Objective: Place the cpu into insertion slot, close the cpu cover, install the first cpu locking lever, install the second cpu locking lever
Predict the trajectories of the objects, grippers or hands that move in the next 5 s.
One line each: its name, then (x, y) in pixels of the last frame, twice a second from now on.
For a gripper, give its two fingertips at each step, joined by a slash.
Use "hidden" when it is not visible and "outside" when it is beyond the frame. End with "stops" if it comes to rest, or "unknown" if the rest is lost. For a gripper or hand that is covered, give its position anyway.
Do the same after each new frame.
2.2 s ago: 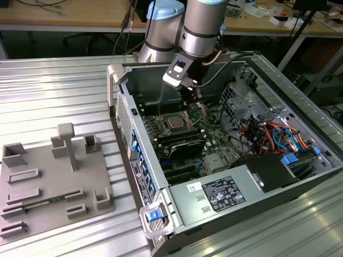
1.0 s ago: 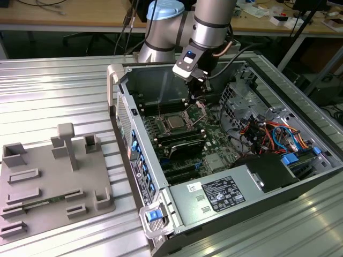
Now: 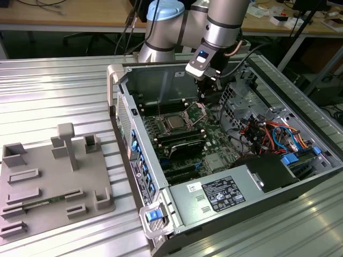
gripper: (201, 101)/(201, 101) (202, 100)/(201, 100) (202, 99)/(202, 99) (203, 98)/(203, 98) (206, 98)/(206, 98) (210, 98)/(210, 98) (212, 101)/(212, 100) (211, 103)/(211, 103) stops

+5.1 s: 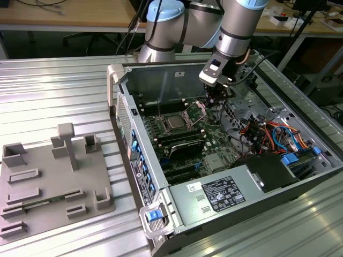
metal CPU socket cover: (195, 113) (195, 113) (194, 112) (194, 112) (193, 112) (193, 112) (192, 112) (190, 112) (184, 115) (176, 120) (176, 122)
gripper: (210, 105)/(210, 105) (209, 105)/(209, 105) (207, 105)/(207, 105) (205, 106)/(205, 105) (204, 106)/(204, 106) (203, 106)/(203, 106) (202, 106)/(202, 106) (199, 107)/(199, 106) (196, 107)/(196, 107) (193, 108)/(193, 108) (191, 108)/(191, 108)

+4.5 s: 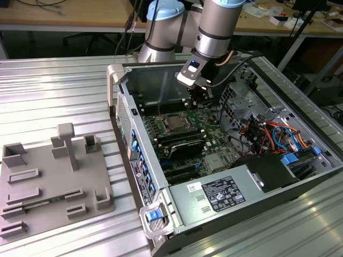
gripper: (193, 108)/(193, 108) (191, 108)/(191, 108) (185, 109)/(185, 109) (182, 110)/(182, 110) (180, 110)/(180, 110) (180, 110)/(180, 110) (179, 112)/(179, 112) (178, 114)/(178, 114) (175, 117)/(174, 117) (170, 121)/(170, 121) (169, 122)/(169, 122)

